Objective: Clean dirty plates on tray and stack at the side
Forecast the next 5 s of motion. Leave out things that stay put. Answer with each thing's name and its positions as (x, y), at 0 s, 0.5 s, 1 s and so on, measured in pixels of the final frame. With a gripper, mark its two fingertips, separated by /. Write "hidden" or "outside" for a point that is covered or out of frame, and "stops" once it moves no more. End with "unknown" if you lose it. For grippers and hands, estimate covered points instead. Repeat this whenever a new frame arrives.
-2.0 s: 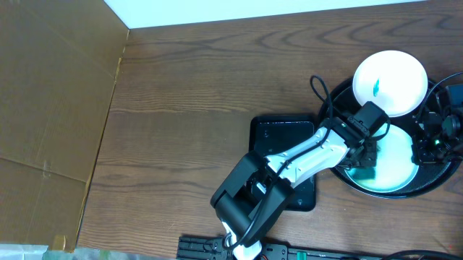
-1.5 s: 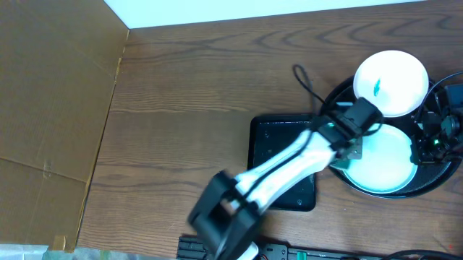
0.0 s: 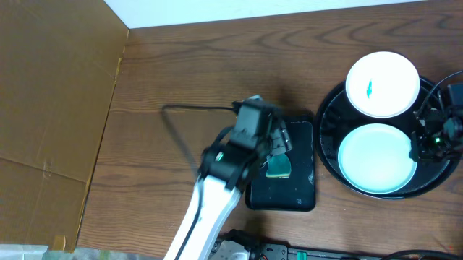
mint green plate: (378, 159) (354, 119) (305, 120) (283, 119) (281, 119) (280, 119) (281, 118) (281, 118) (286, 116) (305, 109) (405, 97)
left gripper: (265, 153)/(287, 149) (261, 160)/(280, 157) stops
right gripper: (410, 147)/(412, 153) (391, 112)/(394, 120) (333, 124)/(337, 129) (307, 130)/(311, 134) (297, 129)/(302, 135) (292, 128)/(298, 134) (291, 128)/(297, 134) (291, 128)/(297, 134) (299, 127)/(305, 134) (331, 117)/(334, 124) outside

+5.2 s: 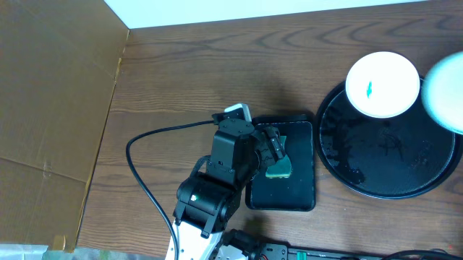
white plate: (383, 84) (383, 84) (383, 84) (383, 84) (383, 84) (384, 84) (389, 85) (391, 112) (389, 149) stops
right gripper: outside outside outside outside (415, 82)/(417, 92) (409, 90)/(412, 97) (416, 90)/(418, 96) (421, 108)/(423, 114) (418, 142)/(420, 148) (415, 130)/(422, 140) (427, 139)/(435, 149)

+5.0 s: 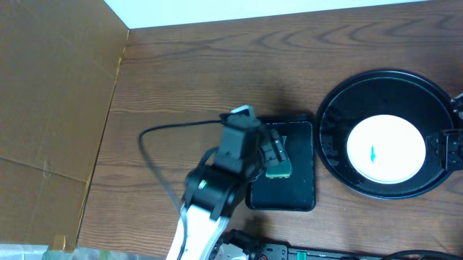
green sponge: (279, 157) (279, 157) (279, 157) (279, 158) (280, 158) (280, 158) (279, 160) (275, 151) (276, 132) (294, 135) (326, 141)
left gripper: (263, 162)/(283, 159) (265, 160)/(287, 156) (266, 157)/(291, 154) (268, 159)/(288, 157) (269, 161)/(288, 159) (267, 162)/(289, 159) (268, 162)/(286, 160) (266, 153)/(282, 152) (266, 139)/(281, 138) (284, 141)/(299, 140) (317, 145)/(333, 144)
right gripper: (427, 139)/(435, 149) (425, 142)/(433, 151) (422, 145)/(430, 152) (422, 145)/(430, 152) (423, 145)/(431, 152) (424, 145)/(432, 151) (429, 142)/(436, 149) (435, 136)/(436, 146) (420, 138)/(422, 146) (414, 140)/(416, 148) (413, 141)/(415, 149)

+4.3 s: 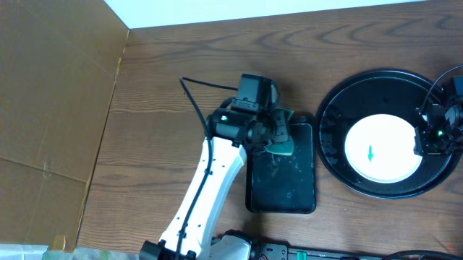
white plate: (383, 149) (382, 150) (380, 151) (380, 152) (379, 152) (379, 153) stops
green sponge: (281, 133) (313, 139) (345, 144) (378, 150) (375, 157) (371, 156) (383, 151) (383, 155) (374, 164) (349, 150) (321, 150)
left gripper: (271, 140)/(286, 139) (304, 143)/(319, 143) (337, 147)/(353, 146) (370, 148)/(383, 152) (367, 155)/(382, 158) (363, 155)/(379, 158) (374, 150)/(388, 154) (374, 153)/(388, 157) (366, 162)/(381, 164) (341, 148)/(357, 148) (314, 148)/(330, 148)

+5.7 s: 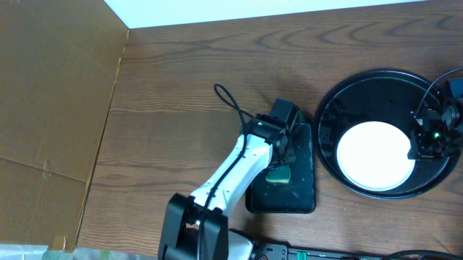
white plate: (376, 156) (354, 131) (331, 107) (301, 118) (281, 121) (280, 116) (282, 115) (285, 115) (287, 118) (295, 117) (328, 92)
left gripper: (272, 162)/(290, 160) (264, 169)/(283, 166) (256, 176)/(275, 172) stops
right gripper: (409, 146)/(411, 153) (389, 123)/(392, 131) (369, 101)/(374, 109) (330, 120)/(335, 126) (304, 130)/(309, 135) (299, 127)/(304, 134) (293, 125)/(299, 133) (290, 124)/(296, 131) (288, 124)/(295, 131) (303, 119)/(309, 126) (368, 92)/(371, 100)

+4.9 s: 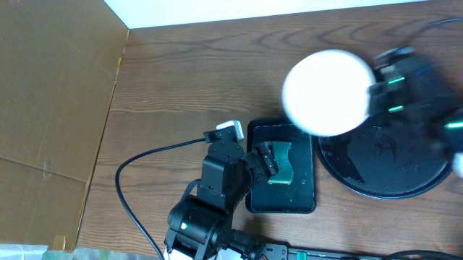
right gripper: (368, 92)/(371, 100) outside outside outside outside outside outside outside outside outside (431, 152)/(438, 162)

